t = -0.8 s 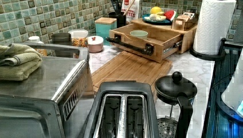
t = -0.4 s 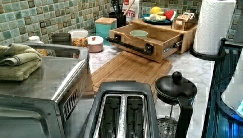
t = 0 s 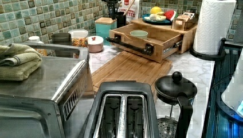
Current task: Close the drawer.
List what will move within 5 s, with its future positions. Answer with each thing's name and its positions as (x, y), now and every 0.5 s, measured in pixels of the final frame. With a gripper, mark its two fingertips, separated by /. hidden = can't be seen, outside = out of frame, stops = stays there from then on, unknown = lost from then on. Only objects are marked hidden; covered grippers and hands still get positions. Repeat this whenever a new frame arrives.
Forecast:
wooden drawer with black handle: (145, 41) (145, 41) (145, 41) (145, 41) (145, 41) (145, 41) (145, 41) (146, 41) (152, 39) (158, 35) (161, 34)
black robot gripper: (112, 19)/(115, 19) (115, 34)/(117, 33) (115, 44)/(117, 43) (111, 47)/(113, 46) (110, 49)/(113, 48) (112, 53)/(114, 52) (112, 52)/(115, 52) (119, 50)/(121, 50) (129, 46)/(131, 46) (139, 41)/(141, 41) (143, 39)/(145, 39)

